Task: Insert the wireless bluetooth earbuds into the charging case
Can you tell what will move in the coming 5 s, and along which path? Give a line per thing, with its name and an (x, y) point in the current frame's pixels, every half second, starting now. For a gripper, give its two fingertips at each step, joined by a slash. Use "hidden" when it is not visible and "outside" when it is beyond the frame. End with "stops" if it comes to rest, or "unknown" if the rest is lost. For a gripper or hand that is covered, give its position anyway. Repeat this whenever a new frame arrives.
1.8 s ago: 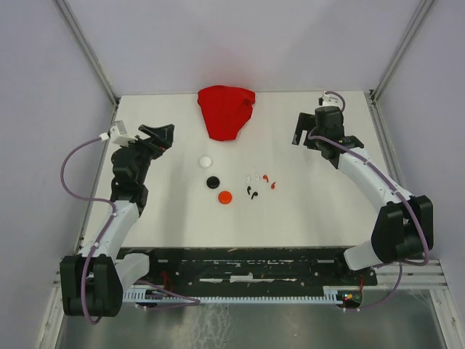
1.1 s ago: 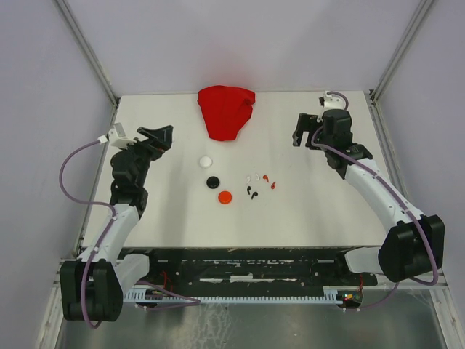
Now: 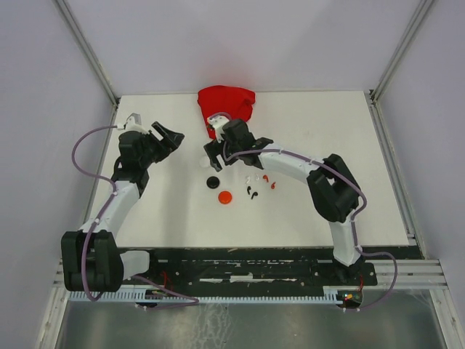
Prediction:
white charging case: (206, 161) (206, 161) (206, 161) (206, 161) (206, 161) (206, 161) hidden (223, 155) (226, 156) stops
robot's left gripper: (169, 146)/(182, 136) (164, 150)/(178, 139) (163, 152)/(177, 141) (162, 152)/(177, 142) (161, 153)/(176, 142) (161, 153)/(176, 142) (179, 152)/(189, 143) (207, 155)/(215, 149) (219, 154)/(225, 150) (224, 153)/(227, 151) (226, 154)/(228, 152)
robot's right gripper: (212, 164)/(228, 151) (201, 162)/(215, 149) (199, 169)/(211, 155) (200, 169)/(211, 157) (201, 166)/(209, 157) (203, 166)/(210, 157) (210, 154)/(217, 145) (219, 158)/(226, 148) (224, 161)/(230, 151) stops

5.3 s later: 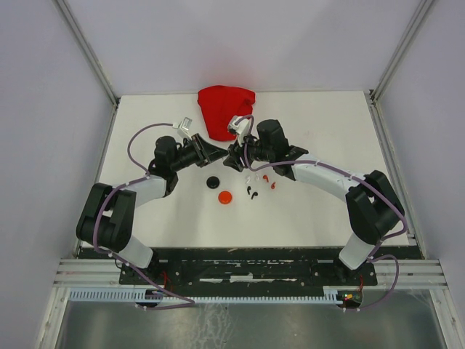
white charging case: (227, 156) (228, 155) (231, 154) (233, 154) (233, 153) (227, 147) (220, 144) (217, 146) (217, 147) (215, 148) (212, 150)
robot's left gripper: (226, 154)/(228, 152) (226, 152)/(228, 151) (228, 150)/(229, 149) (231, 149)/(232, 147) (231, 148)/(232, 147) (229, 144)/(229, 142) (213, 140)/(214, 137) (213, 143)/(214, 141) (213, 144)/(213, 142) (212, 145)/(212, 143) (208, 146)/(208, 144)
robot's right gripper: (224, 162)/(231, 152) (224, 161)/(235, 145) (238, 145)/(258, 134) (240, 152)/(260, 145) (239, 156)/(260, 149) (239, 155)/(259, 149) (253, 162)/(268, 158) (259, 173)/(270, 169) (261, 175)/(272, 172) (261, 176)/(271, 173) (246, 172)/(256, 169)

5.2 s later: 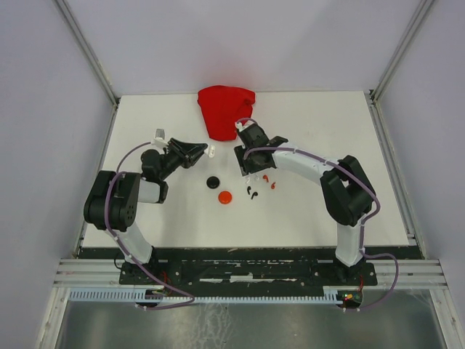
white charging case: (211, 151) (208, 151) (208, 151) (207, 151) (206, 151) (205, 151) (203, 150) stops
robot's left gripper: (206, 147)/(206, 145) (204, 147)/(204, 145) (203, 148)/(203, 145) (203, 148)/(203, 145) (201, 147)/(201, 145) (200, 147)/(200, 145) (198, 146)/(198, 144) stops
robot's right gripper: (243, 173)/(253, 169) (239, 177)/(250, 175) (239, 180)/(250, 178) (239, 181)/(250, 179) (237, 182)/(249, 181) (235, 180)/(246, 179) (232, 177)/(243, 176) (233, 177)/(244, 175) stops

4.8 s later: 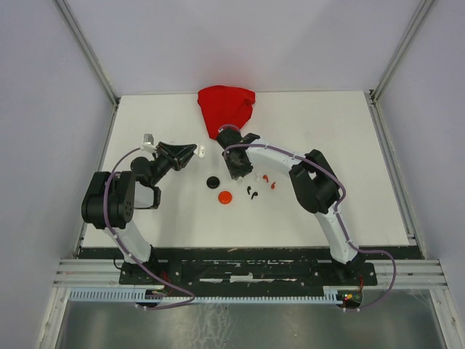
white charging case: (201, 151) (201, 152) (201, 152) (201, 152) (201, 152) (202, 152) (215, 155) (224, 156) (227, 154) stops
white earbud: (240, 179) (240, 179) (240, 179) (242, 177) hidden hidden hidden hidden (234, 138) (232, 141) (231, 143)
robot's left gripper: (196, 148)/(195, 145) (196, 148)/(195, 146) (196, 149)/(195, 146) (196, 148)/(195, 146) (196, 149)/(195, 146) (196, 149)/(196, 146) (205, 152)/(205, 149) (222, 151)/(221, 149) (225, 150)/(224, 147) (228, 148)/(227, 145) (228, 148)/(227, 145)
robot's right gripper: (236, 178)/(243, 175) (238, 177)/(241, 176) (238, 176)/(241, 175) (240, 172)/(243, 171) (237, 161)/(240, 160) (238, 159)/(241, 158) (241, 150)/(244, 149) (235, 141)/(238, 139) (232, 140)/(235, 139) (229, 142)/(231, 140) (229, 144)/(231, 142)

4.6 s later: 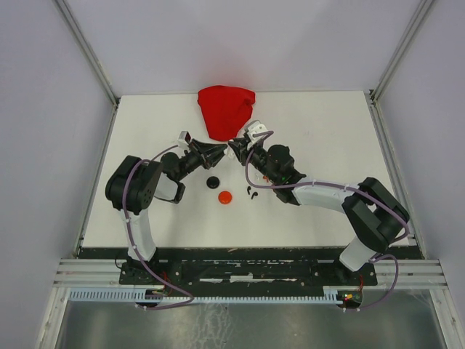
robot's right gripper: (229, 142)/(231, 140) (229, 144)/(231, 142) (230, 147)/(232, 145) (230, 147)/(232, 145) (228, 150)/(232, 146) (235, 138)/(248, 130) (247, 138)/(264, 131) (244, 154)/(261, 146) (239, 155)/(255, 147) stops

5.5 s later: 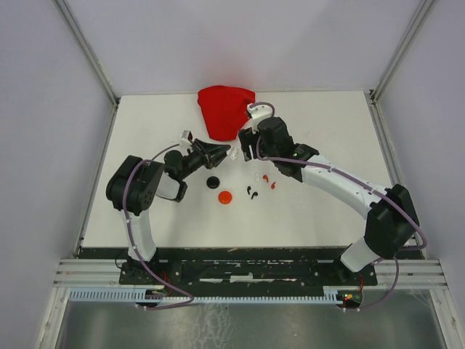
white charging case: (232, 153) (227, 154) (222, 155) (219, 153) (217, 154) (216, 154) (215, 154) stops
robot's left gripper: (230, 149)/(229, 146) (224, 150)/(223, 147) (219, 151)/(218, 148) (215, 150)/(214, 147) (214, 150)/(213, 147) (213, 150)/(213, 147) (213, 151)/(212, 148) (211, 150)/(211, 148) stops
robot's right gripper: (243, 147)/(260, 139) (257, 161)/(272, 155) (253, 174)/(266, 168) (249, 180)/(261, 176) (247, 180)/(259, 177) (247, 182)/(260, 179) (245, 182)/(258, 179) (241, 180)/(254, 177) (237, 176)/(249, 174) (234, 172)/(246, 169) (239, 168)/(252, 166)

